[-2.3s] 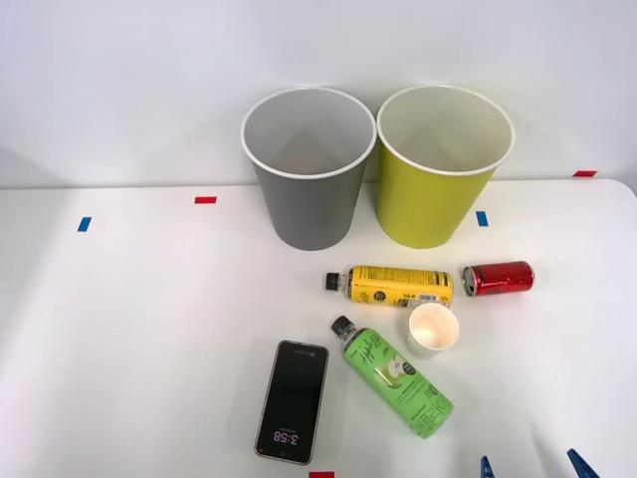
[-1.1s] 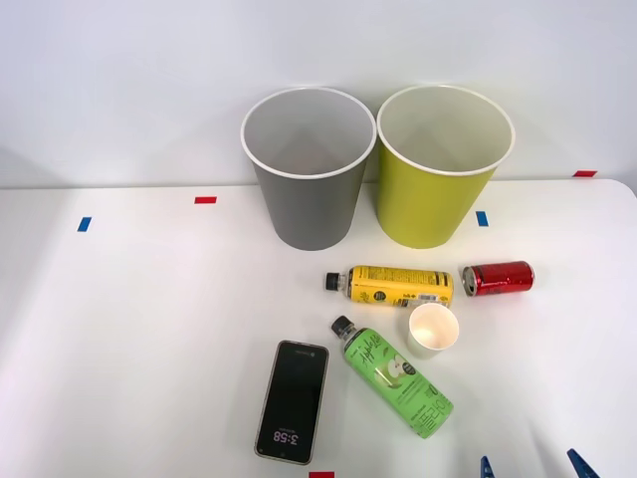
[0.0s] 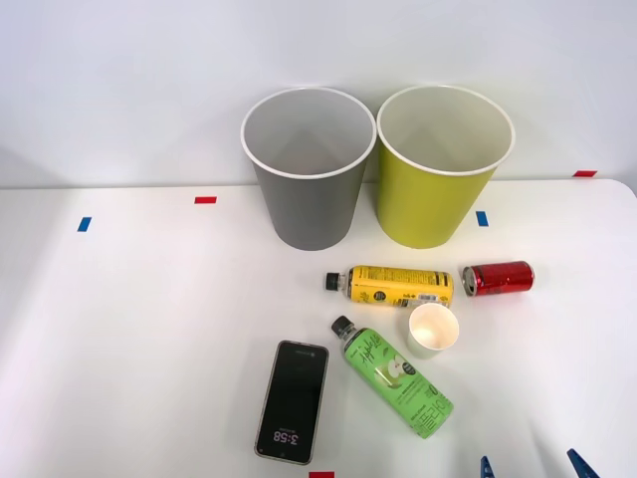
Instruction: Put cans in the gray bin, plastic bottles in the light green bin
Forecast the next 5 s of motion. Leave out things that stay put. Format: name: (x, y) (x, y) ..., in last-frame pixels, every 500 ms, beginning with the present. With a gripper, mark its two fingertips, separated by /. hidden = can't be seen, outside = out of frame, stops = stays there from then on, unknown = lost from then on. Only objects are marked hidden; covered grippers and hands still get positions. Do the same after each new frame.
robot's right gripper: (489, 462)/(569, 456) (489, 462)/(569, 456) (489, 462)/(569, 456) (488, 466)/(567, 460) (504, 429)/(577, 429) (532, 379)/(594, 389) (540, 348)/(588, 379) (526, 270)/(544, 321) (520, 263)/(525, 313) (515, 251)/(517, 298) (509, 251)/(512, 296)

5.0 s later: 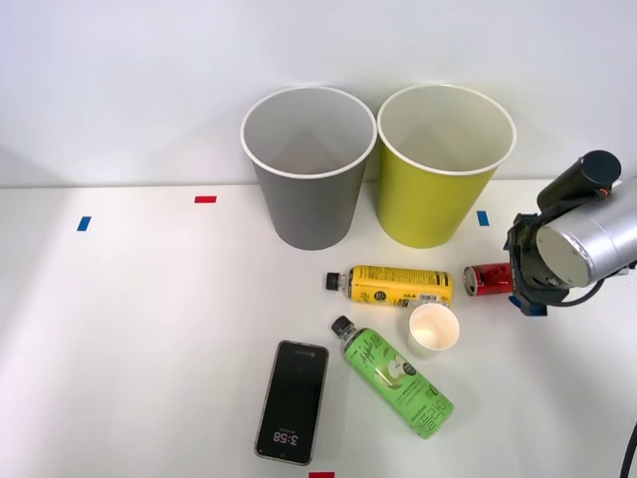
red can: (499, 278) (498, 277) (497, 276) (503, 275) (522, 274) (550, 270) (568, 265) (542, 242) (480, 181) (397, 108) (317, 90)
robot's right gripper: (509, 251)/(512, 296) (501, 260)/(505, 303) (496, 257)/(500, 299) (494, 271)/(497, 287) (512, 278)/(513, 279) (557, 274)/(558, 275) (569, 260)/(570, 259) (555, 248)/(556, 248) (461, 168)/(463, 168) (385, 91)/(386, 90) (302, 87)/(303, 86)

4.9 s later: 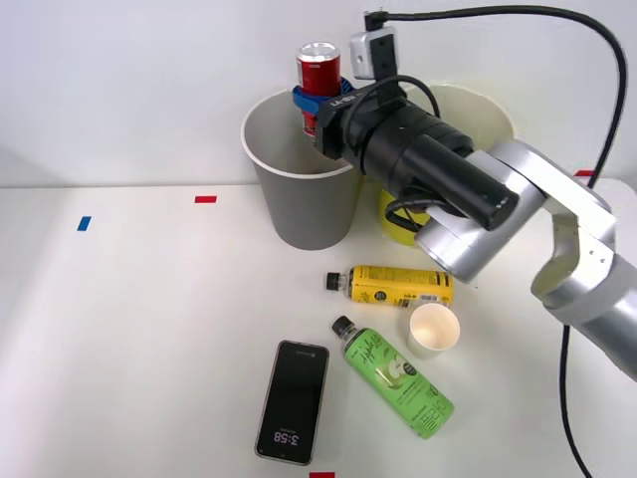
red can: (320, 90) (299, 89) (295, 155) hidden hidden hidden hidden hidden hidden hidden hidden
robot's right gripper: (308, 85)/(310, 85) (285, 85)/(286, 84) (265, 92)/(309, 70) (289, 120)/(346, 83) (419, 162)/(482, 131) (553, 226)/(614, 222) (573, 287)/(624, 300) (558, 312)/(601, 333) (549, 315)/(595, 339) (530, 324)/(585, 339) (488, 378)/(557, 375)

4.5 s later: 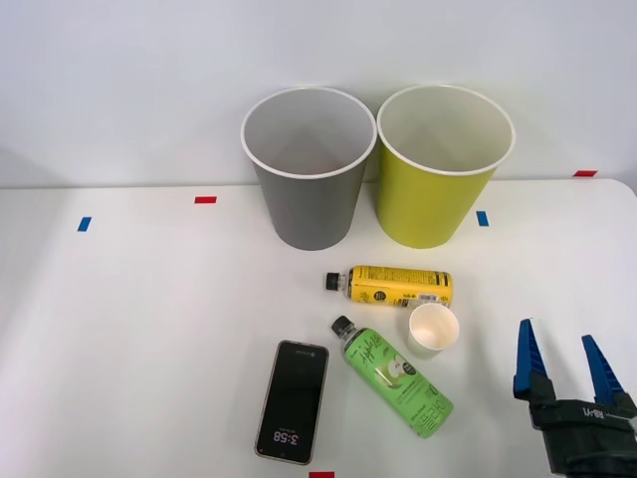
robot's right gripper: (529, 325)/(586, 340) (486, 382)/(554, 378) (489, 449)/(564, 443) (483, 471)/(559, 464) stops

